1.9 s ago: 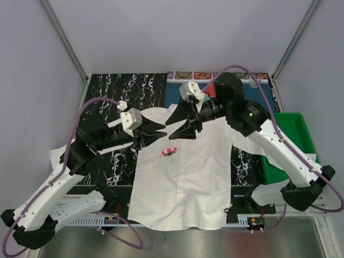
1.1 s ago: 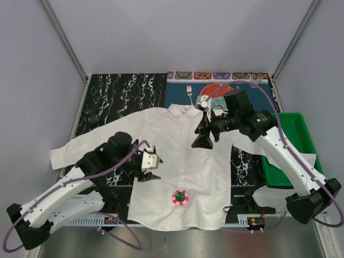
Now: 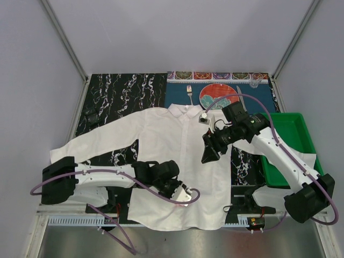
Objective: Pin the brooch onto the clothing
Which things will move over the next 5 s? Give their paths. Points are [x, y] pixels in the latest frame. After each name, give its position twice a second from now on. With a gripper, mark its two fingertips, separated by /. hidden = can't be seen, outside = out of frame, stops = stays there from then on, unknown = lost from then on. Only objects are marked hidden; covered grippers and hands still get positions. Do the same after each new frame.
pink flower brooch: [180, 198] [180, 198] hidden [183, 178] [177, 165] [177, 160] [178, 159] [177, 158] [177, 158] [177, 158] [177, 135]
robot's left gripper: [179, 192]/[176, 198] [179, 193]/[178, 195] [177, 193]/[177, 193] [177, 173]/[177, 173] [171, 160]/[171, 160] [172, 156]/[172, 156] [173, 155]/[173, 155] [173, 155]/[173, 155] [173, 155]/[173, 155] [173, 154]/[173, 154] [175, 149]/[165, 155]
robot's right gripper: [202, 161]/[206, 155] [202, 162]/[206, 156] [203, 162]/[206, 156] [194, 160]/[198, 158] [185, 151]/[192, 158] [178, 152]/[185, 160] [175, 152]/[180, 158] [173, 153]/[179, 160] [174, 155]/[177, 159] [174, 157]/[174, 157] [172, 126]/[172, 126]

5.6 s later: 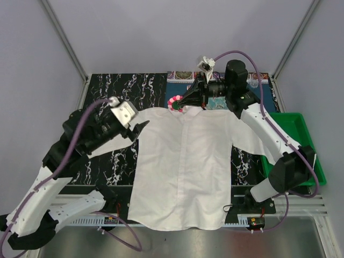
pink flower brooch: [176, 104] [169, 109] [168, 113] [167, 114] [166, 114] [166, 115] [166, 115] [165, 114] stops
robot's left gripper: [137, 103]/[151, 121] [163, 109]/[169, 118] [168, 114]/[169, 116] stops
robot's right gripper: [177, 102]/[177, 102] [169, 109]/[169, 109] [167, 112]/[167, 112] [168, 113]/[168, 113] [174, 114]/[173, 106] [174, 115]/[173, 106] [171, 115]/[171, 114] [171, 115]/[171, 115] stops

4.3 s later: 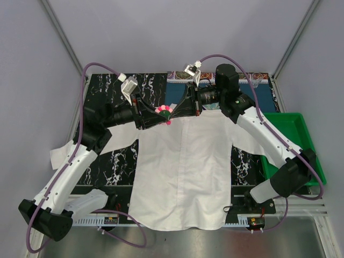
pink flower brooch: [164, 114] [163, 115] [161, 113] [158, 111] [142, 108] [130, 122] [134, 122] [136, 123] hidden [122, 113] [114, 95]
robot's left gripper: [166, 114]/[167, 117] [166, 115]/[167, 116] [168, 119]/[168, 120] [164, 117]/[164, 118] [147, 112]/[148, 112] [133, 128]/[134, 128] [134, 126]/[135, 126] [142, 127]/[143, 127] [130, 113]/[131, 114] [119, 110]/[120, 110] [116, 98]/[117, 98]
robot's right gripper: [170, 115]/[170, 115] [169, 117]/[169, 117] [168, 115]/[168, 115] [170, 112]/[169, 107] [173, 114]/[177, 112] [164, 137]/[169, 137] [163, 133]/[168, 133] [164, 135]/[169, 135] [175, 121]/[179, 122] [173, 123]/[177, 124] [163, 128]/[168, 128]

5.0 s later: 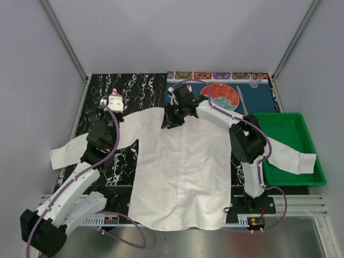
pink flower brooch: [114, 95] hidden hidden hidden hidden hidden [149, 122] [151, 124] [152, 124] stops
robot's left gripper: [115, 97]/[116, 97] [132, 120]/[134, 120] [142, 128]/[144, 128] [148, 126]/[149, 126] [151, 126]/[152, 126] [142, 123]/[143, 123] [152, 125]/[153, 125] [155, 128]/[156, 128] stops
robot's right gripper: [163, 128]/[168, 128] [164, 131]/[170, 131] [166, 135]/[166, 135] stops

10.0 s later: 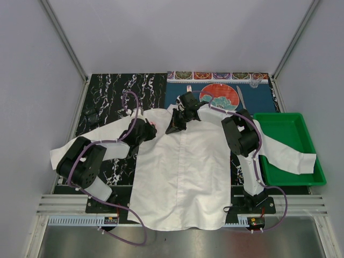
pink flower brooch: [152, 126] [153, 127] [155, 127] [156, 128] stops
robot's left gripper: [155, 130]/[156, 130] [156, 130]/[157, 130] [159, 130]/[160, 130] [160, 131]/[160, 130] [163, 135]/[164, 134] [158, 133]/[159, 133] stops
robot's right gripper: [167, 133]/[167, 133] [166, 133]/[166, 133] [166, 132]/[166, 132] [166, 132]/[166, 132] [165, 132]/[165, 132] [167, 124]/[175, 128] [178, 130]/[180, 128] [169, 133]/[172, 132] [168, 136]/[172, 137] [165, 137]/[169, 138] [170, 138]/[173, 140]

